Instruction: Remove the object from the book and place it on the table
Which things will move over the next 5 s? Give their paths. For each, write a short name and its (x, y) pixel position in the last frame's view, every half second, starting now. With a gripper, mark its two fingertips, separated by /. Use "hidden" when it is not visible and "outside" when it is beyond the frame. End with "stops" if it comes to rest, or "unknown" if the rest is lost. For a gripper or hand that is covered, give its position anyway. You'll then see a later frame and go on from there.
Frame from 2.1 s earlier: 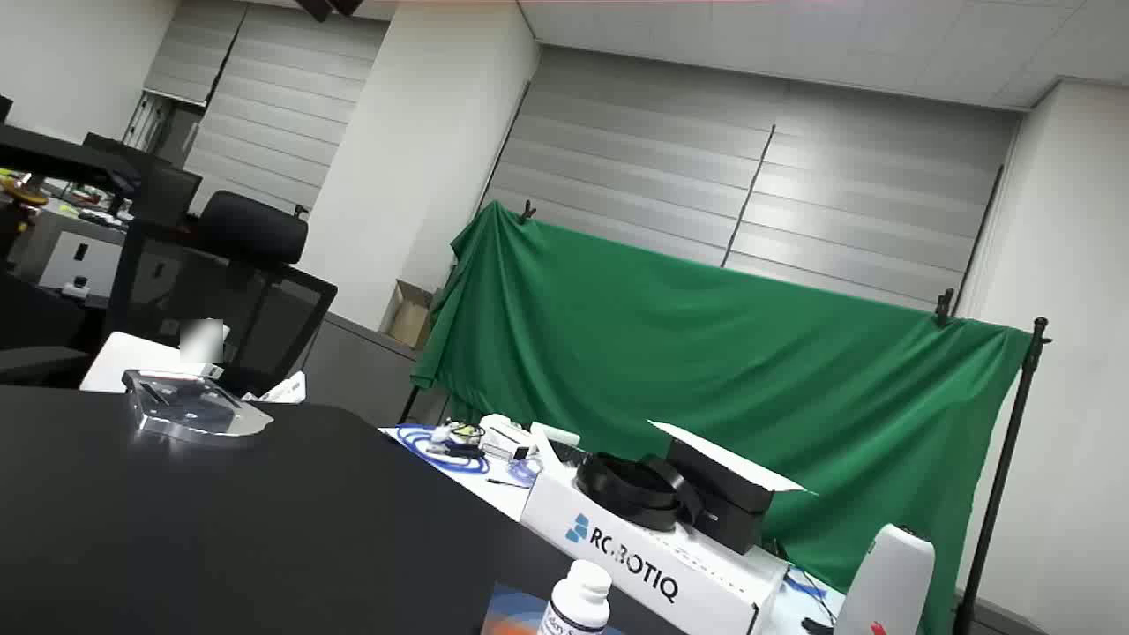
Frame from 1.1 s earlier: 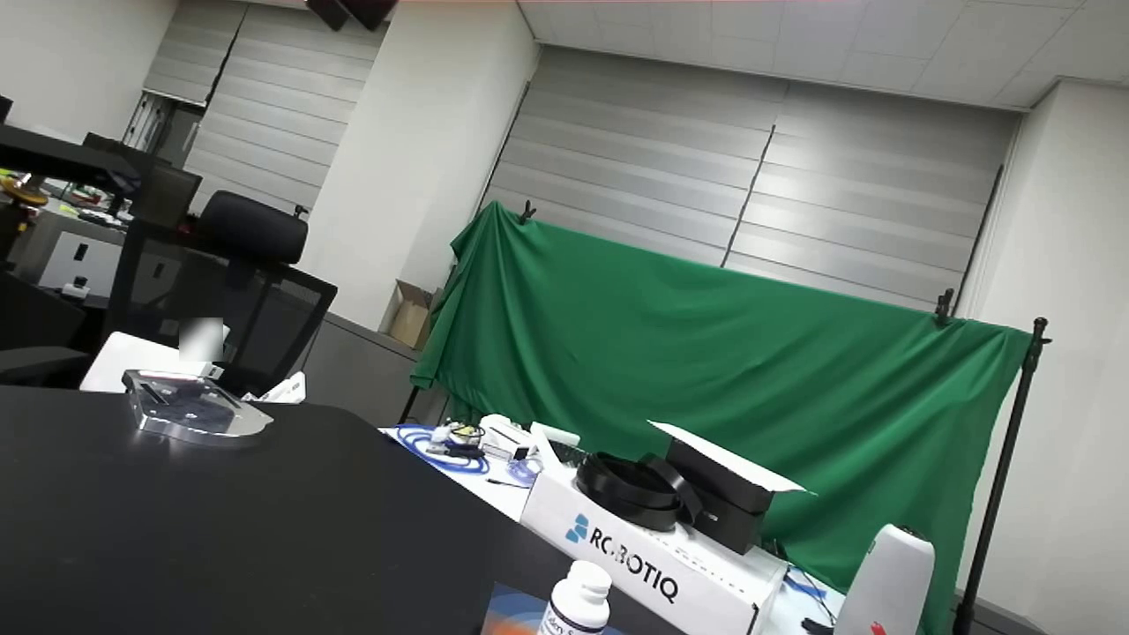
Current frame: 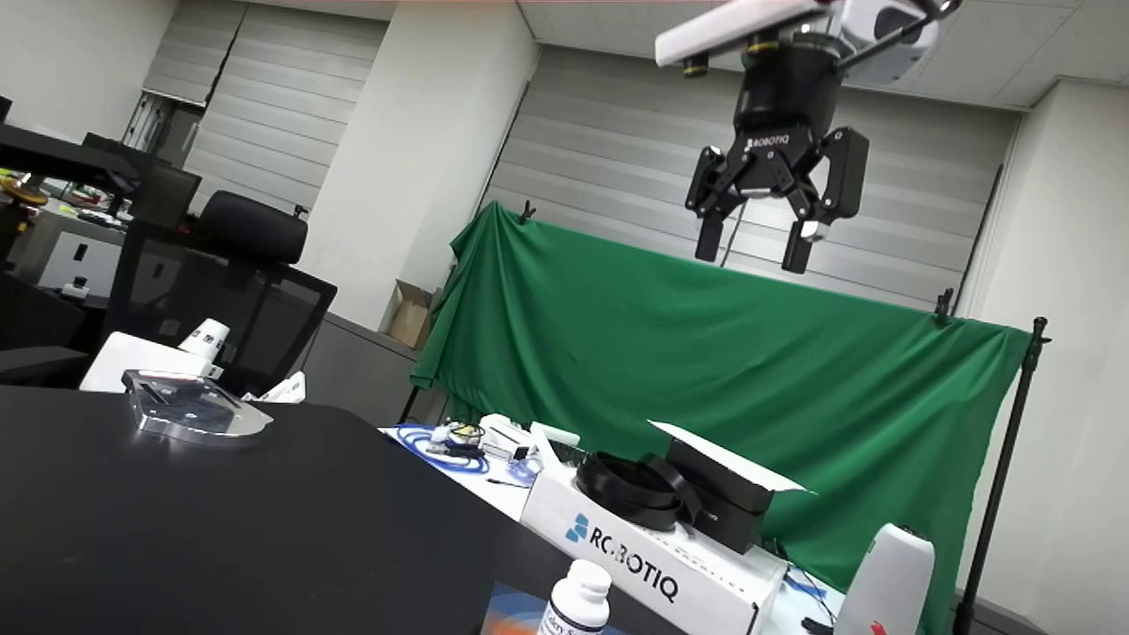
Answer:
gripper: (791, 271)/(709, 261) (756, 314)/(693, 307) (755, 318)/(692, 311) (750, 335)/(688, 325) (709, 438)/(651, 413) (671, 510)/(616, 474) (666, 547)/(616, 506) (635, 565)/(593, 521) (622, 589)/(582, 539) (622, 600)/(586, 545) (614, 608)/(586, 561)

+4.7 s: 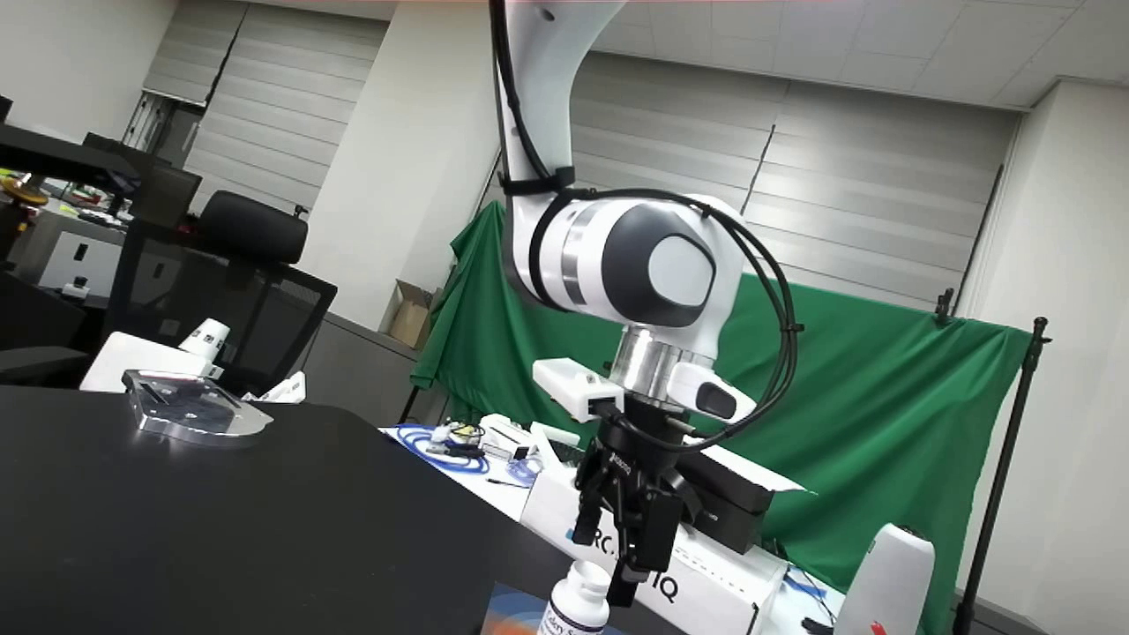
white supplement bottle: (571, 621) (575, 624) (563, 590) (543, 539) (523, 488) (447, 475) (361, 468) (300, 475) (269, 497) (245, 516) (221, 535)
gripper: (619, 603)/(584, 547) (613, 608)/(590, 569) (613, 608)/(597, 580) (642, 545)/(624, 523) (566, 463)/(551, 448) (473, 430)/(460, 416) (393, 430)/(379, 414) (337, 446)/(324, 428) (309, 466)/(295, 446) (284, 482)/(268, 461) (265, 500)/(249, 477)

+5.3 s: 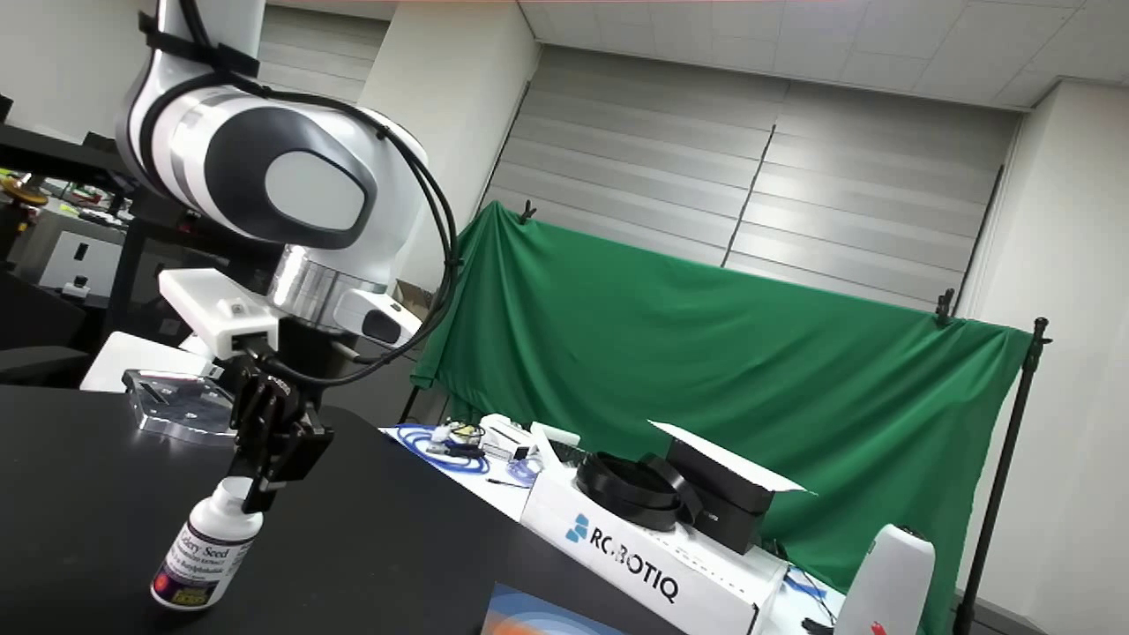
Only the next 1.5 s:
white supplement bottle: (208, 545) (186, 558) (180, 561) (178, 563)
gripper: (256, 507)/(240, 484) (239, 519)/(223, 494) (235, 523)/(216, 495) (269, 505)/(230, 457)

